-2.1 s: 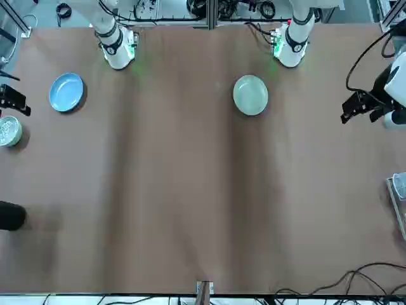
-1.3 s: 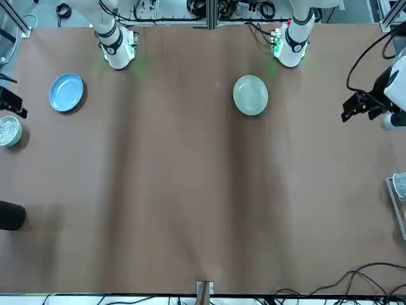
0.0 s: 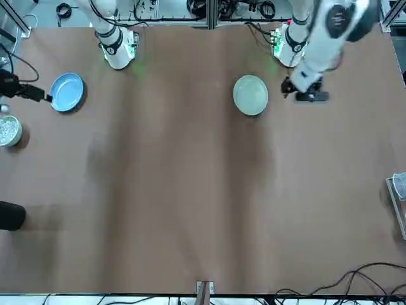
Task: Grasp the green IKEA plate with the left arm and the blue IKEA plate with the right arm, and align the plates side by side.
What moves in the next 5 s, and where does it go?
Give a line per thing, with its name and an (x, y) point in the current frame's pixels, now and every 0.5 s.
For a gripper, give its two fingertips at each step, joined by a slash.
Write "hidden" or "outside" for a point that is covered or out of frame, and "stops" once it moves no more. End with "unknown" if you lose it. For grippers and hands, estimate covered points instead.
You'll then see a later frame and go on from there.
blue plate: (66, 92) (66, 92) (67, 95) (69, 97) (70, 100) (78, 104) (85, 108) (95, 113) (105, 121) (116, 128) (130, 134)
green plate: (251, 95) (251, 95) (249, 96) (247, 96) (245, 97) (240, 99) (233, 104) (223, 111) (217, 117) (211, 124) (207, 130)
left gripper: (52, 100)/(39, 100) (60, 94)/(51, 96) (67, 99)/(59, 101) (74, 104)/(67, 106) (81, 109)/(75, 111) (87, 116)/(81, 119) (93, 121)/(88, 124) (101, 126)/(97, 129) (110, 134)/(106, 137) (121, 141)/(117, 145) (137, 147)/(132, 151)
right gripper: (285, 97)/(298, 98) (251, 91)/(261, 93) (243, 93)/(252, 96) (234, 95)/(242, 99) (226, 97)/(232, 102) (222, 101)/(227, 105) (217, 112)/(222, 115) (210, 122)/(214, 126) (202, 127)/(206, 130) (196, 132)/(200, 136) (193, 141)/(198, 145)

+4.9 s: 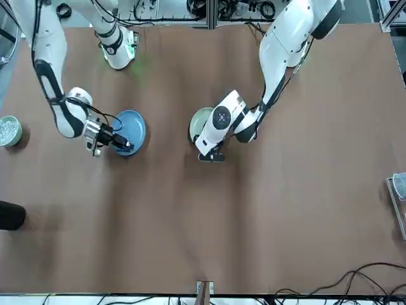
blue plate: (128, 133) (136, 139) (139, 142) (143, 148) (149, 147) (153, 150) (158, 153) (163, 154) (167, 154) stops
green plate: (207, 130) (207, 131) (205, 134) (202, 139) (203, 141) (204, 143) (207, 147) (210, 151) (209, 153) stops
left gripper: (133, 147)/(129, 151) (151, 148)/(147, 151) (154, 151)/(150, 154) (162, 152)/(158, 156) (165, 156)/(162, 159) (170, 157)/(166, 160) (176, 156)/(173, 160) (180, 157)/(177, 160) (187, 158)/(183, 161) stops
right gripper: (193, 140)/(198, 144) (193, 146)/(197, 149) (192, 147)/(196, 151) (189, 153)/(193, 156) (188, 154)/(193, 158) (187, 158)/(192, 160) (185, 163)/(191, 164) (183, 165)/(190, 166) (181, 168)/(189, 167) (179, 171)/(188, 169) (179, 172)/(188, 170)

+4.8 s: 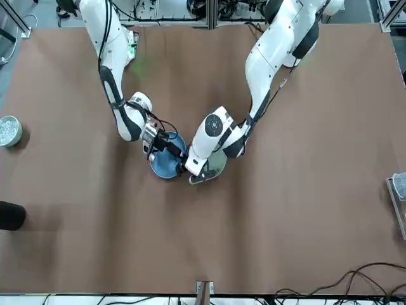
left gripper: (188, 158)/(185, 161) (189, 156)/(185, 159) (191, 151)/(186, 157) (191, 152)/(186, 158) (191, 154)/(185, 159) (187, 155)/(179, 162) (183, 156)/(173, 165) (172, 161)/(162, 173) (146, 170)/(134, 184) (109, 166)/(92, 179) (79, 150)/(56, 160)
right gripper: (178, 171)/(187, 170) (180, 174)/(188, 172) (180, 175)/(188, 172) (180, 175)/(188, 172) (180, 175)/(188, 172) (182, 171)/(192, 171) (184, 168)/(195, 169) (193, 165)/(205, 167) (216, 164)/(231, 164) (247, 160)/(267, 159) (279, 150)/(304, 148)

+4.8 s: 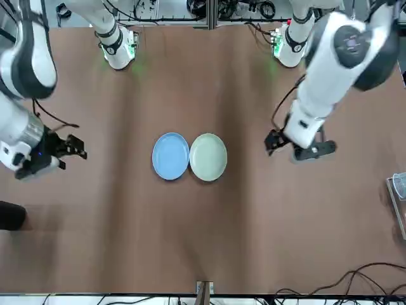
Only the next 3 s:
left gripper: (86, 156)/(65, 168) (67, 141)/(43, 149) (49, 126)/(22, 130) (30, 111)/(1, 111) (29, 112)/(0, 112) stops
right gripper: (269, 155)/(293, 153) (295, 141)/(321, 140) (321, 128)/(349, 126) (348, 114)/(377, 113) stops

